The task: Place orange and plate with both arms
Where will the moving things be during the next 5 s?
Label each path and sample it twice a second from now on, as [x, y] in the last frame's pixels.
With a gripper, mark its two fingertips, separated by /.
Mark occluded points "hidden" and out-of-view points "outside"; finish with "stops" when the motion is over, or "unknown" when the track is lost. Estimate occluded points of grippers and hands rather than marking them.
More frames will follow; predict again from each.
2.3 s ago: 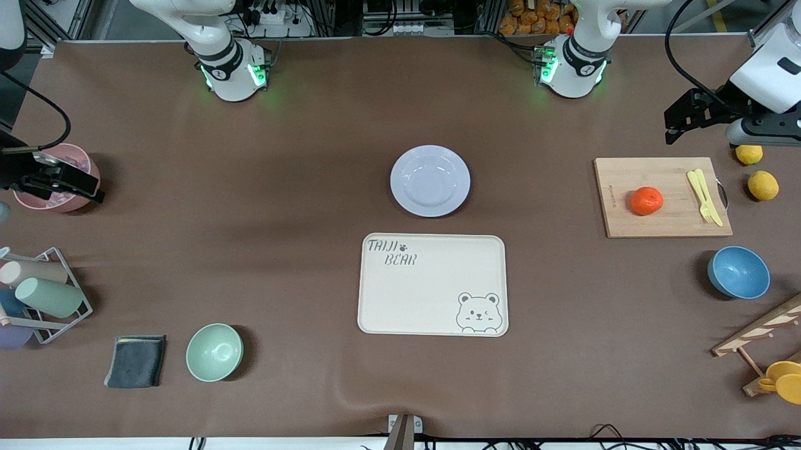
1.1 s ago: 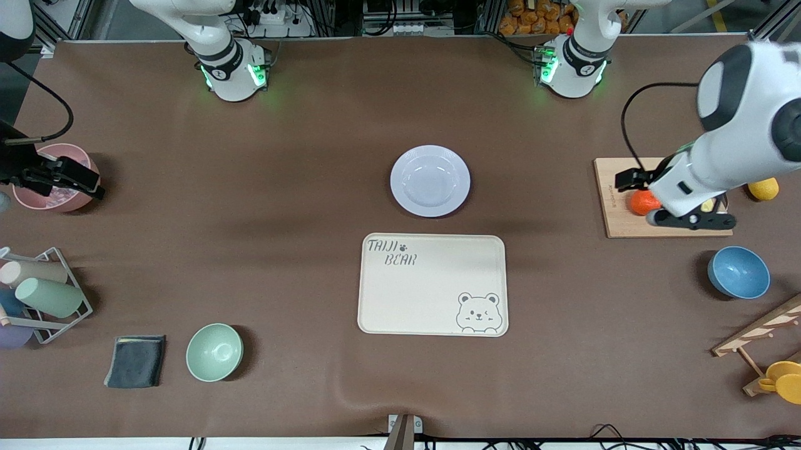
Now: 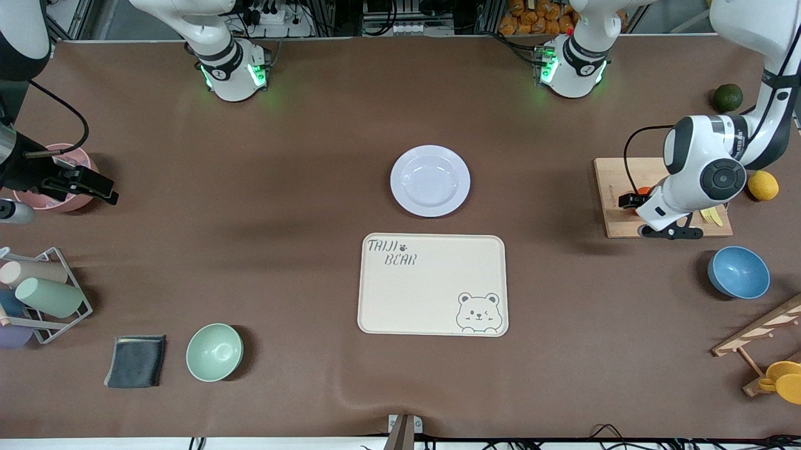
orange: [646, 200] [646, 200] [646, 200] hidden hidden hidden [438, 183] hidden hidden [429, 183] [429, 183]
robot's left gripper: [626, 205]/[662, 206] [627, 202]/[662, 205] [630, 201]/[658, 204] [627, 210]/[654, 213] [583, 213]/[611, 216] [496, 200]/[524, 202] [426, 178]/[452, 179] [419, 180]/[443, 181] [411, 183]/[442, 183] [444, 219]/[481, 212] [537, 231]/[581, 225]
robot's right gripper: [67, 197]/[114, 200] [67, 197]/[114, 200] [68, 195]/[115, 198] [70, 195]/[116, 199] [101, 199]/[140, 201] [135, 196]/[168, 200] [182, 202]/[209, 209] [185, 201]/[206, 208] [212, 202]/[228, 211] [240, 201]/[251, 212] [304, 202]/[314, 207]

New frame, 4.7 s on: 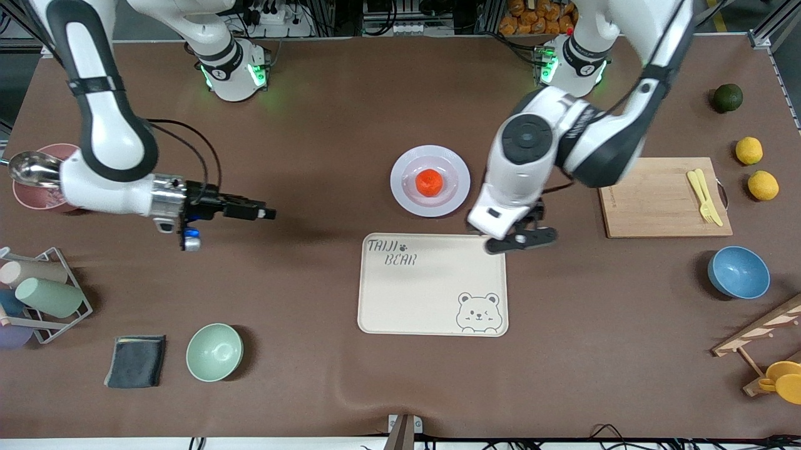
orange: [429, 183] [429, 183] [429, 183] [429, 183] [429, 183] [434, 193] [448, 195] [459, 209] [450, 250] [446, 281] [443, 290]
white plate: [429, 180] [429, 180] [429, 180] [429, 180] [429, 180] [434, 181] [442, 183] [450, 198] [446, 235] [445, 267] [440, 278]
robot's left gripper: [480, 231]/[520, 223] [581, 217]/[629, 214] [652, 174]/[706, 173] [651, 155]/[704, 158] [666, 151]/[720, 152] [668, 154]/[721, 155] [667, 154]/[721, 156] [667, 153]/[720, 154] [659, 146]/[713, 148] [661, 141]/[715, 143] [653, 141]/[707, 144]
robot's right gripper: [265, 206]/[275, 214] [335, 195]/[347, 198] [370, 191]/[381, 190] [381, 189]/[392, 186] [391, 186]/[400, 183] [401, 183]/[403, 183] [409, 184]/[409, 184] [419, 191]/[419, 191] [408, 229]/[408, 229] [411, 259]/[411, 259] [406, 269]/[406, 270]

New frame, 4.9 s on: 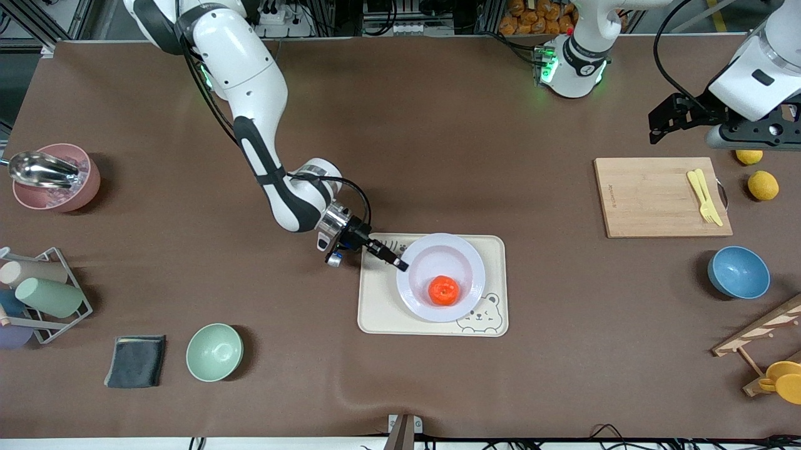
robot's right gripper: [407, 268]/[407, 268] [404, 270]/[405, 271] [390, 274]/[395, 278] [384, 275]/[391, 283] [363, 283]/[373, 290] [305, 286]/[318, 294] [220, 280]/[247, 284] [132, 257]/[166, 254] [68, 216]/[112, 216] [66, 192]/[110, 194] [65, 181]/[110, 182]

